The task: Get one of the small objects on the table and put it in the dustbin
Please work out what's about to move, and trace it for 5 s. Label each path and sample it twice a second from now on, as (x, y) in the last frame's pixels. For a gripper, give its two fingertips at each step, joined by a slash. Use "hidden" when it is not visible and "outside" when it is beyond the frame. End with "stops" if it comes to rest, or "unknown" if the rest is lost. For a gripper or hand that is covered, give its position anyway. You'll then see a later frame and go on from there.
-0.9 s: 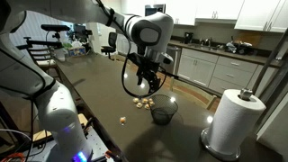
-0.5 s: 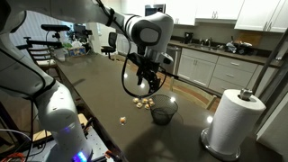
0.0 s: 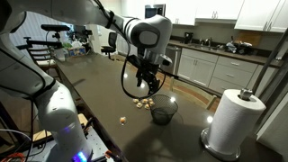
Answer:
gripper: (149, 96)/(139, 87) (145, 104)/(135, 96) (139, 108)/(130, 100) (137, 116)/(127, 108) (136, 115)/(126, 108) (136, 112)/(125, 106) (136, 113)/(126, 107) (133, 116)/(123, 109) (128, 119)/(119, 111) (127, 123)/(118, 115) (130, 124)/(120, 117)

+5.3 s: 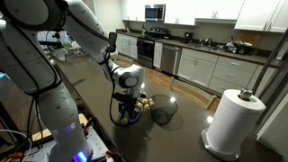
small orange wrapped candy: (124, 121) (124, 118) (124, 116) (127, 112) (137, 105) (147, 99) (153, 96) (154, 104) (154, 112) stops
gripper: (128, 124)/(122, 120) (128, 123)/(124, 121) (125, 121)/(122, 120) (129, 115)/(126, 114) (140, 107)/(137, 106) (148, 101)/(145, 100) (158, 96)/(155, 95) (163, 94)/(157, 93) (165, 92)/(153, 90) (165, 91)/(152, 89) (163, 91)/(151, 89)

